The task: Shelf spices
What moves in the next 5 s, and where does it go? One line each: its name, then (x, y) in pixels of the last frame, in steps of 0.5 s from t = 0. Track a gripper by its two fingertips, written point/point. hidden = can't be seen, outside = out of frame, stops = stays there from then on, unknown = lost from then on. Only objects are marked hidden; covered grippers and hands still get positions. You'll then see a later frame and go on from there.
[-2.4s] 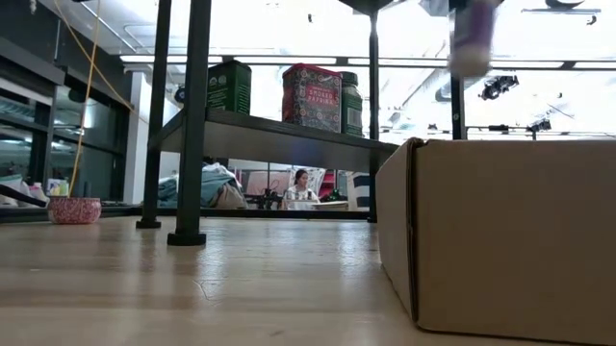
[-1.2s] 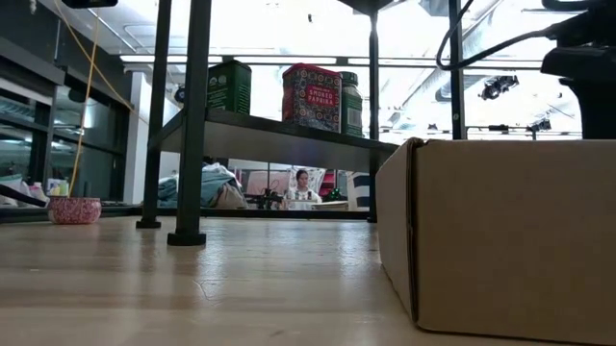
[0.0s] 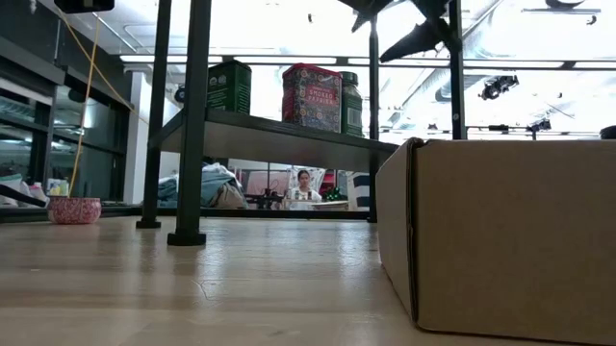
green-lidded herb jar: (346, 105) (346, 105) (349, 104) (399, 99) (523, 88) hidden (589, 183) stops
robot's right gripper: (350, 33)/(377, 61) (329, 74)/(356, 92) (321, 98)/(346, 112) (367, 60)/(381, 72) (502, 93)/(518, 104) (511, 153)/(538, 163) (518, 86)/(539, 103) outside/(361, 24) (303, 11)/(304, 25) (304, 41)/(299, 52) (302, 55)/(301, 65)

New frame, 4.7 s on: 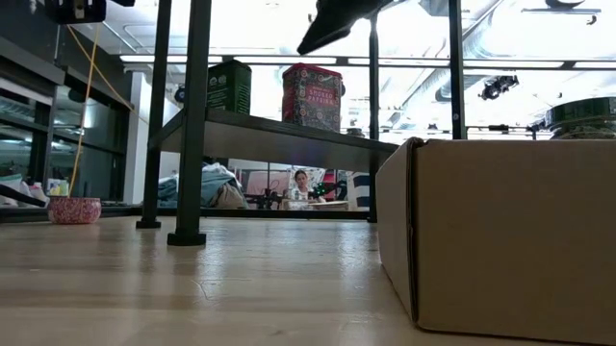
red smoked paprika tin: (312, 99) (311, 99) (310, 99) (310, 99) (310, 99) (310, 99) (312, 99) (357, 102) (462, 109) (522, 124) (515, 145)
robot's left gripper: outside outside outside outside outside outside outside outside (138, 2)/(138, 2) (143, 4)/(143, 4) (145, 4)/(145, 4)
robot's right gripper: (307, 44)/(301, 54) (297, 52)/(304, 67) (279, 29)/(285, 47) (279, 2)/(278, 31) (298, 10)/(291, 35) (307, 55)/(302, 73) (317, 91)/(307, 104) (338, 53)/(334, 67) (482, 16)/(476, 35) (509, 122)/(518, 128) (515, 128)/(520, 135)

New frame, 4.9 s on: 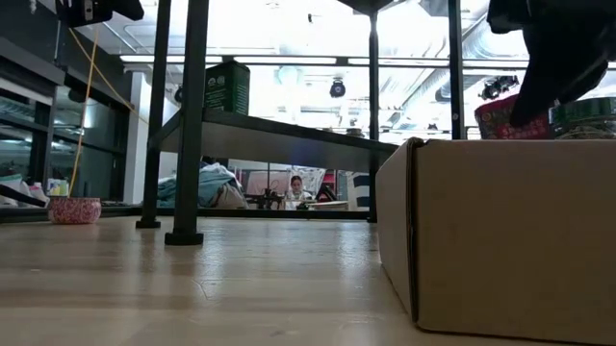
red smoked paprika tin: (518, 144) (506, 147) (493, 162) hidden hidden hidden hidden hidden hidden hidden hidden
dark green spice tin: (226, 91) (226, 91) (226, 91) (226, 91) (226, 91) (226, 91) (229, 91) (232, 91) (231, 91) (226, 87) (193, 94)
robot's left gripper: (144, 4)/(144, 4) (145, 4)/(145, 4) (145, 4)/(145, 4) (144, 6)/(144, 6) (149, 9)/(149, 9) (155, 39)/(155, 31) (208, 42)/(207, 27) (230, 41)/(218, 41) (243, 71)/(226, 75) (214, 85)/(192, 72) (232, 70)/(222, 53)
robot's right gripper: (513, 126)/(519, 133) (496, 128)/(504, 134) (481, 119)/(488, 127) (498, 114)/(501, 131) outside/(378, 9) outside/(369, 9) outside/(360, 37) outside/(341, 10) outside stops

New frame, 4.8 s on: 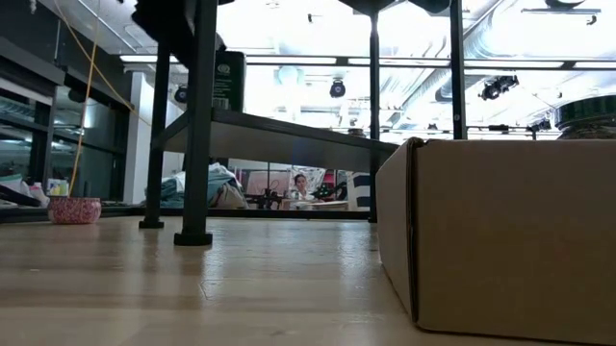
dark green spice tin: (222, 85) (149, 108) (75, 131) (2, 154) hidden hidden hidden hidden hidden hidden hidden
robot's left gripper: (222, 78)/(208, 63) (205, 67)/(197, 55) outside outside outside (19, 78)/(7, 54) outside outside outside outside (4, 80)/(0, 54)
robot's right gripper: outside outside outside outside outside/(369, 1) (357, 64)/(389, 73) (322, 115)/(354, 125) (332, 124)/(364, 129) (342, 129)/(373, 131) (340, 142)/(371, 145) (345, 147)/(360, 147)

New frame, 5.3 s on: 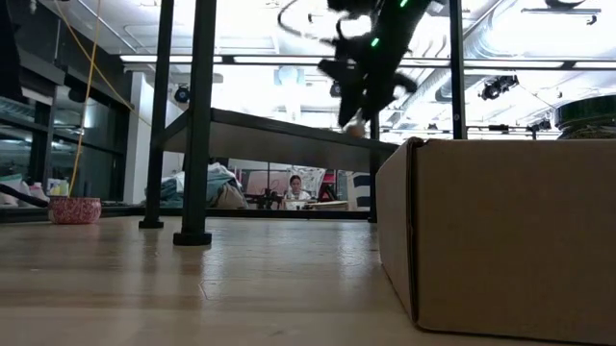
small glass spice jar: (355, 128) (527, 48) hidden hidden hidden hidden hidden hidden hidden hidden hidden
black metal shelf rack: (303, 115) (303, 115) (303, 115) (303, 115) (303, 115) (303, 115) (301, 115) (292, 115) (271, 115) stops
robot's left gripper: (17, 79)/(14, 54) (39, 76)/(45, 52) (30, 79)/(34, 56) (35, 84)/(46, 62) (86, 59)/(104, 33) (126, 35)/(144, 8) (173, 8)/(174, 7) (185, 27)/(185, 27) (146, 41)/(146, 41) (128, 38)/(128, 38) (126, 37)/(126, 37)
robot's right gripper: (342, 124)/(356, 125) (504, 36)/(518, 49) outside outside outside outside outside outside outside/(496, 9) outside/(428, 9) outside/(601, 14)

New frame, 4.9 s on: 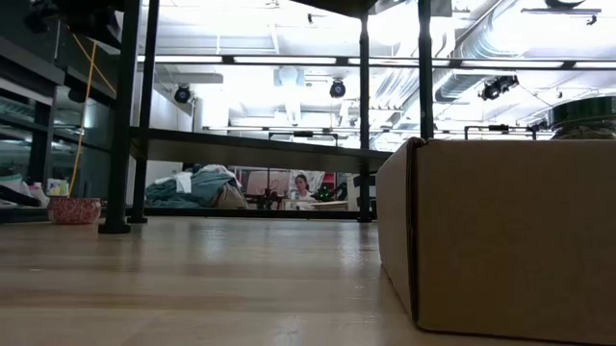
black metal shelf rack: (269, 115) (269, 115) (274, 115) (276, 115) (276, 115) (276, 115) (276, 115) (243, 114) stops
robot's left gripper: (126, 37)/(126, 37) (137, 36)/(137, 36) (155, 28)/(155, 28) (132, 35)/(132, 35) (142, 39)/(142, 39) (152, 14)/(152, 14) (178, 49)/(178, 49) (149, 50)/(149, 50) (148, 33)/(148, 33) (137, 21)/(137, 21) (141, 19)/(141, 19)
robot's right gripper: outside (478, 41)/(536, 54) (467, 33)/(521, 47) (488, 19)/(542, 38) (500, 12)/(555, 32) (496, 13)/(547, 33) (497, 13)/(548, 33) (488, 11)/(542, 32) (404, 37)/(445, 49) outside outside

